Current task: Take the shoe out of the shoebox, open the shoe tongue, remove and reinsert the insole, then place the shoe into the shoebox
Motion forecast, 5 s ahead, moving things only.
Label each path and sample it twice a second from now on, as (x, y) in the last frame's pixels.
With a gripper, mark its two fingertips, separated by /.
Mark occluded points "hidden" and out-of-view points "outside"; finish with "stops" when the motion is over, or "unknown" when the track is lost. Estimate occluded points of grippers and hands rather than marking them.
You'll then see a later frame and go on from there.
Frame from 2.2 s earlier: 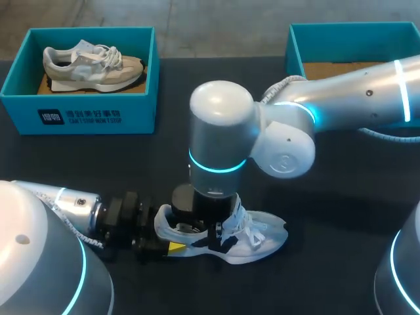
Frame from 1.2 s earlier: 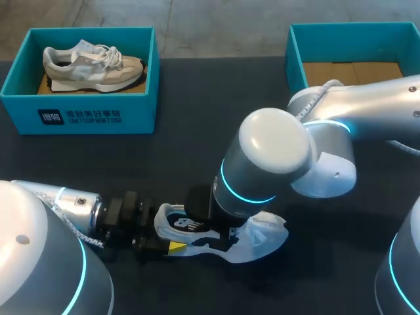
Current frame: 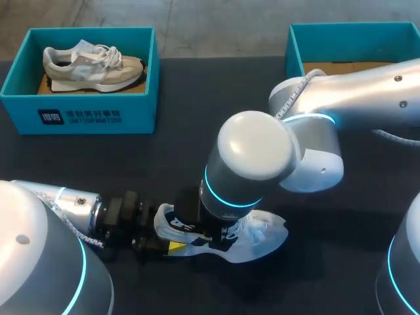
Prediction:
robot's right gripper: (208, 231)/(209, 224) (208, 231)/(208, 222) (206, 228)/(206, 214) (203, 220)/(204, 210) (198, 220)/(199, 210) (193, 220)/(194, 210) (190, 221)/(192, 213) (189, 223)/(191, 213) (188, 225)/(191, 213) (186, 227)/(189, 217) (186, 221)/(186, 220)

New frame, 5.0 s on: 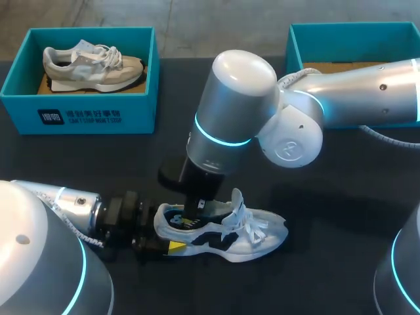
black insole with white logo: (222, 230) (221, 228) (221, 227) (219, 225) (216, 223) stops
robot's right gripper: (186, 221)/(186, 220) (185, 217)/(185, 216) (190, 215)/(190, 214) (188, 211)/(187, 210) (177, 209)/(177, 208) (175, 212)/(173, 206) (176, 215)/(174, 207) (179, 215)/(176, 204) (183, 212)/(180, 197) (192, 206)/(188, 192) (194, 203)/(191, 189)

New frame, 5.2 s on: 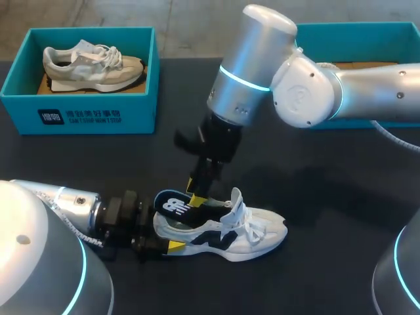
black insole with white logo: (213, 220) (213, 220) (213, 220) (213, 220) (211, 220) (207, 216) (202, 211) (197, 208) (189, 195) (187, 171) (184, 162)
robot's right gripper: (194, 206)/(191, 194) (192, 211)/(190, 201) (188, 212)/(187, 204) (187, 213)/(187, 207) (185, 210)/(185, 209) (179, 203)/(179, 202) (179, 198)/(178, 197) (171, 195)/(171, 194) (164, 176)/(163, 176) (169, 154)/(169, 153) (183, 149)/(183, 148)

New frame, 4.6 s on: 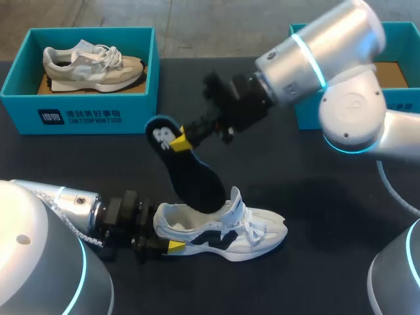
black insole with white logo: (186, 166) (183, 161) (182, 155) (195, 146) (215, 138) (241, 125) (276, 116) (303, 109) (318, 100) (318, 106) (312, 113)
robot's right gripper: (173, 145)/(173, 144) (182, 149)/(182, 148) (177, 132)/(176, 132) (188, 117)/(189, 116) (213, 115)/(213, 115) (237, 91)/(237, 90) (279, 84)/(279, 84) (303, 80)/(303, 80) (327, 60)/(327, 60) (331, 68)/(331, 68) (318, 74)/(318, 74)

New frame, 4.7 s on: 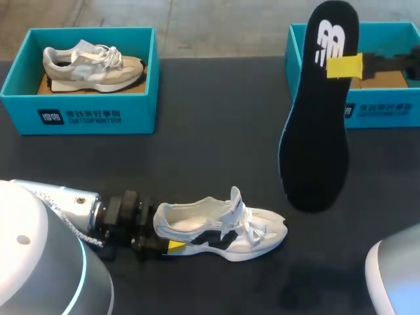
black insole with white logo: (318, 109) (308, 116) (299, 124) (293, 129) (291, 133) stops
robot's left gripper: (188, 217)/(185, 243) (188, 217)/(185, 243) (188, 217)/(185, 243) (188, 217)/(185, 243) (189, 216)/(185, 243) (187, 213)/(182, 244) (179, 210)/(174, 241) (168, 210)/(160, 242) (150, 205)/(139, 237) (142, 201)/(126, 233) (145, 202)/(131, 233)
robot's right gripper: (327, 70)/(327, 70) (313, 77)/(313, 77) (308, 82)/(308, 81) (294, 96)/(294, 96) stops

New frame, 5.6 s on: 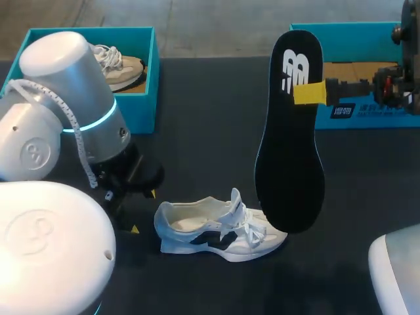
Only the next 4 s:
robot's left gripper: (149, 199)/(136, 231) (158, 202)/(148, 236) (162, 201)/(152, 234) (170, 181)/(161, 215) (186, 178)/(179, 212) (206, 183)/(199, 217) (214, 190)/(210, 215) (216, 193)/(214, 213) (213, 201)/(212, 212)

